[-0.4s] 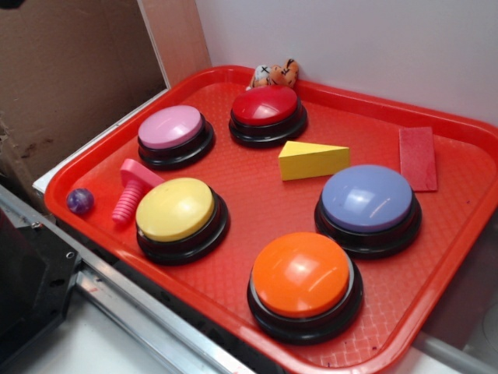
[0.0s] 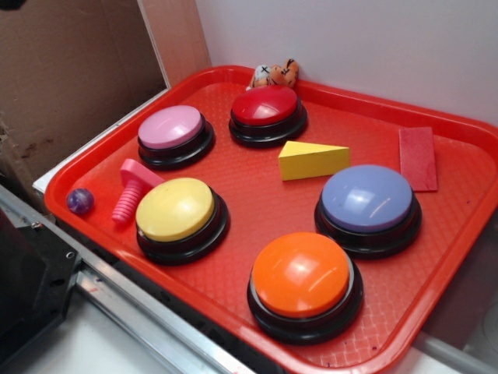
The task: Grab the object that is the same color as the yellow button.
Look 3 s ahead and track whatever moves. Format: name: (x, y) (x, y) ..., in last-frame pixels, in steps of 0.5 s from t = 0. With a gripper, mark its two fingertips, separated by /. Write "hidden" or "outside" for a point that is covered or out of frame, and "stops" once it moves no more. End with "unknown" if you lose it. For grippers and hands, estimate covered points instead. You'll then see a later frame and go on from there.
robot's right gripper: outside/(14, 10) (77, 13)/(98, 47) (219, 51)/(210, 99) (294, 102)/(265, 145) (317, 148)/(286, 187) (334, 168)/(310, 201) (309, 160)/(296, 185)

